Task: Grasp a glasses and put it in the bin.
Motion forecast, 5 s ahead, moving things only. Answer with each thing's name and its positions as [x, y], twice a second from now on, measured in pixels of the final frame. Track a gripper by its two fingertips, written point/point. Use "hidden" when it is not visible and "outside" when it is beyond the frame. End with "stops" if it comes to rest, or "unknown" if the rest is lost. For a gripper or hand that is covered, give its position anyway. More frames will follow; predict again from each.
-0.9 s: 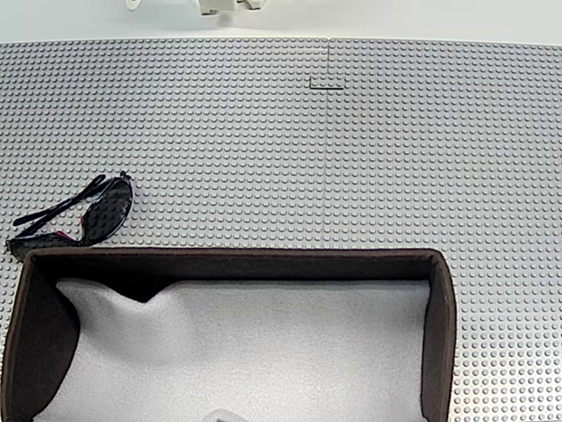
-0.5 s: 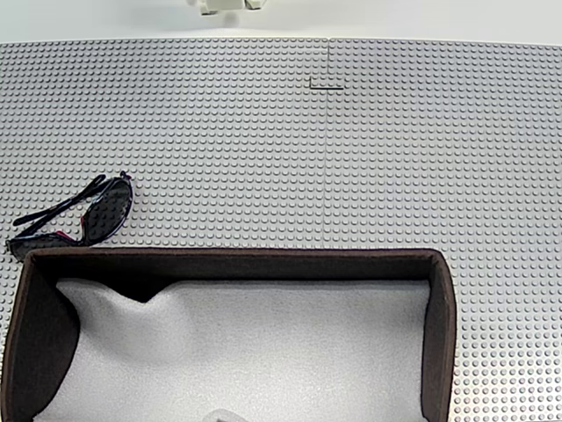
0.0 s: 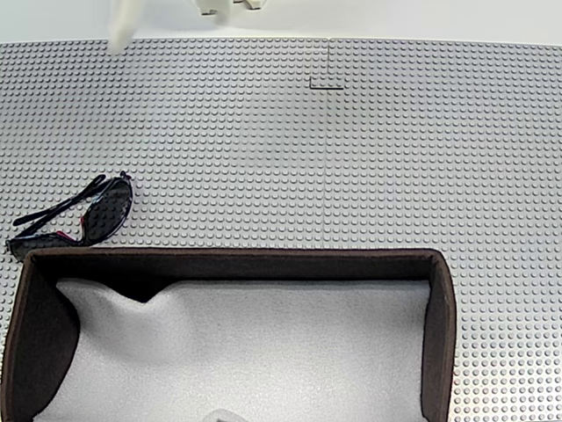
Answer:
black sunglasses: [77, 221] [77, 221] [77, 221] [77, 221] [67, 215] [65, 224] [137, 227] [159, 158] [161, 123] [161, 122] [152, 131]
white robot gripper: [115, 51]/[119, 44] [39, 137]/[42, 130] [96, 177]/[96, 167] [115, 211]/[112, 195] [85, 215]/[89, 203] [67, 217]/[72, 208] [42, 153]/[46, 145] [92, 150]/[95, 134] [122, 150]/[123, 133] [125, 140]/[125, 129] [119, 134]/[118, 128]

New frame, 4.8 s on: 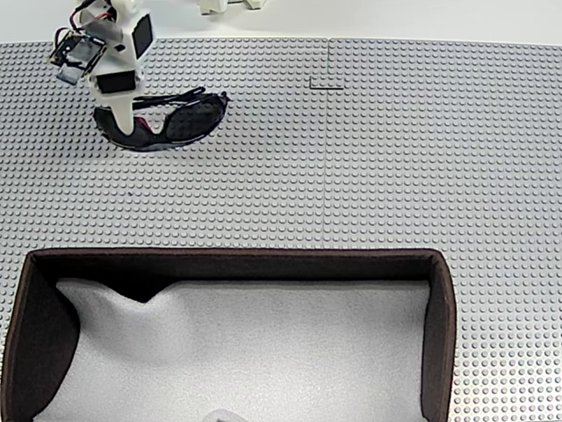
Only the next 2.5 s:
black sunglasses: [161, 122] [140, 145] [119, 168] [103, 213] [105, 273] [118, 294]
white robot gripper: [127, 134]/[126, 126] [106, 135]/[106, 130] [84, 136]/[87, 135] [73, 183]/[77, 183] [104, 253]/[93, 268] [146, 258]/[112, 295]

